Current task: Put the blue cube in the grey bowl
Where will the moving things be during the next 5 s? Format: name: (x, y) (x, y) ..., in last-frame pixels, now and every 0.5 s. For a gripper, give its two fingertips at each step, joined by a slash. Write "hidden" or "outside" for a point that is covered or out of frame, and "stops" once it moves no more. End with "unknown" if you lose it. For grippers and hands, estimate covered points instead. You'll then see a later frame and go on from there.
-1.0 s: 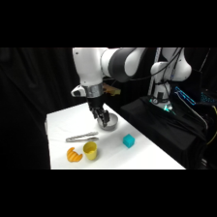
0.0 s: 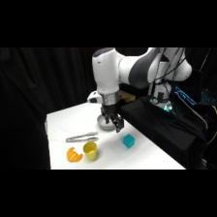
blue cube: (129, 141) (129, 141) (129, 141) (129, 141) (129, 141) (129, 141) (129, 141) (128, 140) (123, 131) (114, 121) (111, 117)
gripper: (107, 122)/(117, 131) (115, 125)/(125, 134) (120, 127)/(130, 136) (123, 130)/(132, 139) (125, 133)/(133, 143) (126, 136)/(135, 145) (127, 138)/(132, 144) (127, 136)/(131, 142) (122, 129)/(127, 134) (113, 119)/(117, 124) (107, 112)/(110, 116)

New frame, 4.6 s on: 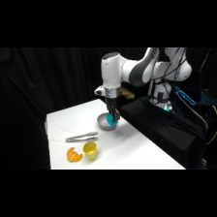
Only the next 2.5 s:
blue cube: (112, 119) (110, 117) (108, 115) (107, 114) (107, 117) (108, 120)
gripper: (111, 117)/(115, 122) (107, 111)/(109, 115) (107, 109)/(108, 113) (106, 112)/(107, 116) (108, 115)/(109, 119) (105, 112)/(108, 118)

